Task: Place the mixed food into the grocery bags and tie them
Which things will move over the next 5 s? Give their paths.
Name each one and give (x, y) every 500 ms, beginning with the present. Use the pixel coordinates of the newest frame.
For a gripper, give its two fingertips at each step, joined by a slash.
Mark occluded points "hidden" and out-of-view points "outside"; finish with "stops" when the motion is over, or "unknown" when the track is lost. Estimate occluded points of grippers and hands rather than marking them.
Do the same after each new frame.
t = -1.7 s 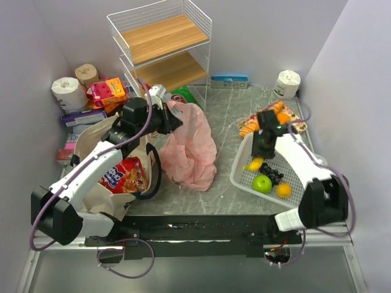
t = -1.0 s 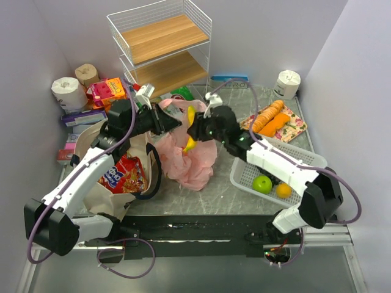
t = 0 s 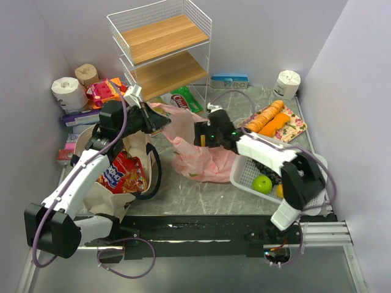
pink plastic bag: (195, 148) (193, 159) stops
yellow banana: (202, 141) (186, 147) (186, 147) (185, 147) (184, 146) stops
dark grape bunch: (269, 172) (269, 172) (269, 172) (271, 170) (266, 149) (257, 119) hidden hidden hidden hidden hidden
green apple: (261, 184) (261, 184) (261, 184) (261, 184) (261, 184) (261, 184) (261, 184) (261, 184) (261, 184) (261, 184) (240, 169)
robot's left gripper: (170, 120)/(170, 120) (178, 128)/(178, 128) (180, 127)/(180, 127) (178, 127)/(178, 127) (178, 126)/(178, 126) (180, 126)/(180, 126) (180, 126)/(180, 126) (180, 124)/(180, 124) (179, 127)/(179, 127) stops
robot's right gripper: (194, 143)/(213, 141) (215, 136)/(234, 132) (255, 163)/(275, 167) (262, 167)/(271, 167) (272, 142)/(272, 142) (222, 113)/(222, 113) (182, 138)/(183, 138) (208, 135)/(226, 135) (247, 180)/(269, 186) (254, 178)/(273, 185) (256, 164)/(271, 169)

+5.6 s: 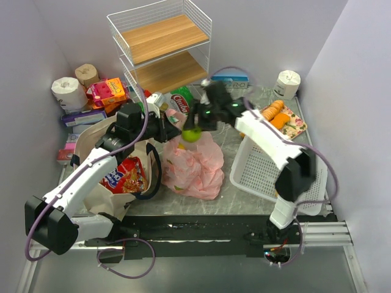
green apple: (191, 133) (185, 143) (189, 144) (189, 145) (189, 145) (189, 145) (188, 145) (180, 148) (179, 148) stops
orange fruit: (283, 190) hidden (283, 190) (283, 190) (279, 183) (261, 150) (196, 125) hidden hidden hidden hidden
robot's left gripper: (181, 132)/(181, 132) (178, 133)/(178, 133) (179, 133)/(179, 133) (178, 138)/(178, 138) (177, 139)/(177, 139) (174, 139)/(174, 139) (175, 140)/(175, 140) (175, 141)/(175, 141) (177, 136)/(177, 136) (171, 136)/(171, 136) (170, 136)/(170, 136)
robot's right gripper: (185, 128)/(198, 130) (175, 138)/(193, 138) (250, 153)/(270, 161) (277, 178)/(296, 192) (275, 183)/(288, 194) (266, 155)/(277, 162) (186, 124)/(196, 128) (160, 145)/(177, 146) (181, 135)/(197, 135) (192, 144)/(206, 141) (191, 149)/(202, 143)

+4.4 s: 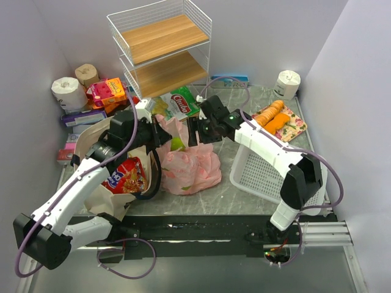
pink plastic bag: (189, 159) (189, 159) (189, 159) (192, 146) (203, 143) (203, 143) (203, 144) (203, 143) (199, 138) (198, 140) (198, 147)
yellow banana: hidden hidden hidden hidden (191, 134) (191, 135) (189, 135) (188, 136) (182, 136) hidden hidden
green apple: (177, 145) (177, 145) (178, 145) (184, 142) (205, 139) (205, 139) (204, 138) (199, 138) hidden hidden hidden
robot's left gripper: (171, 136)/(171, 136) (170, 136)/(170, 136) (170, 137)/(170, 137) (160, 122)/(160, 122) (166, 139)/(166, 139) (168, 136)/(168, 136) (167, 137)/(167, 137) (167, 136)/(167, 136) (162, 116)/(162, 116) (163, 122)/(163, 122) (173, 127)/(173, 127)
robot's right gripper: (190, 145)/(205, 142) (192, 147)/(203, 142) (199, 152)/(203, 150) (217, 122)/(217, 122) (219, 135)/(229, 136) (202, 119)/(212, 117) (197, 133)/(211, 127) (202, 137)/(210, 131) (202, 102)/(202, 102) (226, 138)/(226, 138) (217, 117)/(233, 114)

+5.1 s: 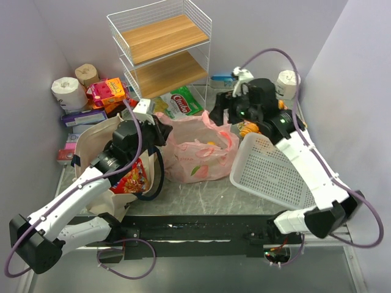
pink plastic bag: (199, 148) (199, 149) (194, 135) (196, 137) (194, 140) (192, 138) (192, 138) (192, 136) (193, 136) (199, 136) (203, 137)
robot's left gripper: (172, 126)/(172, 126) (170, 127)/(170, 127) (154, 119)/(154, 119) (150, 115)/(150, 115) (148, 113)/(168, 114) (109, 99)/(131, 98) (106, 100)/(126, 96) (108, 102)/(128, 100) (114, 105)/(134, 107) (149, 112)/(162, 120) (168, 110)/(179, 121)
robot's right gripper: (210, 115)/(228, 110) (200, 125)/(217, 116) (223, 84)/(223, 84) (249, 130)/(249, 130) (238, 96)/(261, 93) (180, 92)/(198, 82) (142, 105)/(156, 90) (138, 110)/(146, 90) (143, 105)/(143, 105) (167, 97)/(167, 97) (168, 104)/(168, 104)

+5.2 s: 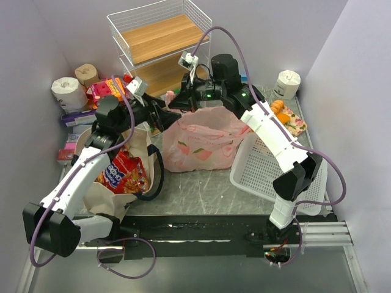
robot's left gripper: (169, 104)/(181, 115) (180, 110)/(189, 117) (187, 116)/(187, 116) (185, 119)/(185, 119) (185, 121)/(185, 121) (184, 121)/(184, 121) (164, 114)/(164, 114) (166, 112)/(166, 112) (168, 112)/(168, 112) stops
robot's right gripper: (168, 105)/(168, 105) (169, 107)/(169, 107) (170, 105)/(170, 105) (220, 94)/(238, 90) (242, 111)/(261, 108) (238, 107)/(239, 107) (259, 107)/(259, 107) (239, 117)/(257, 111) (241, 112)/(253, 101) (241, 113)/(249, 99) (237, 105)/(244, 91)

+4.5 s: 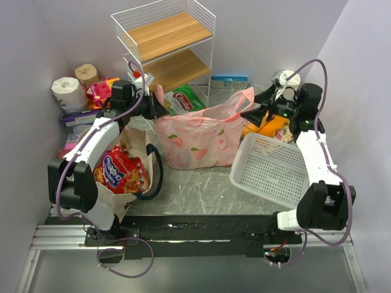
pink plastic bag: (201, 133) (200, 132) (200, 131) (199, 131) (197, 140) (202, 143) (205, 144) (205, 145) (204, 146) (202, 148) (201, 148)
robot's left gripper: (169, 113)/(169, 113) (169, 113)/(169, 113) (169, 113)/(169, 113) (165, 115)/(165, 115) (158, 118)/(158, 118) (172, 118)/(172, 118) (176, 119)/(176, 119) (176, 120)/(176, 120) (171, 119)/(171, 119) (167, 115)/(167, 115) (173, 115)/(173, 115)
robot's right gripper: (241, 113)/(250, 99) (237, 106)/(245, 91) (231, 100)/(234, 93) (234, 101)/(234, 101) (239, 126)/(239, 126) (247, 114)/(262, 106) (246, 96)/(261, 94) (240, 110)/(247, 109) (246, 116)/(246, 116) (241, 142)/(241, 142) (229, 140)/(237, 133)

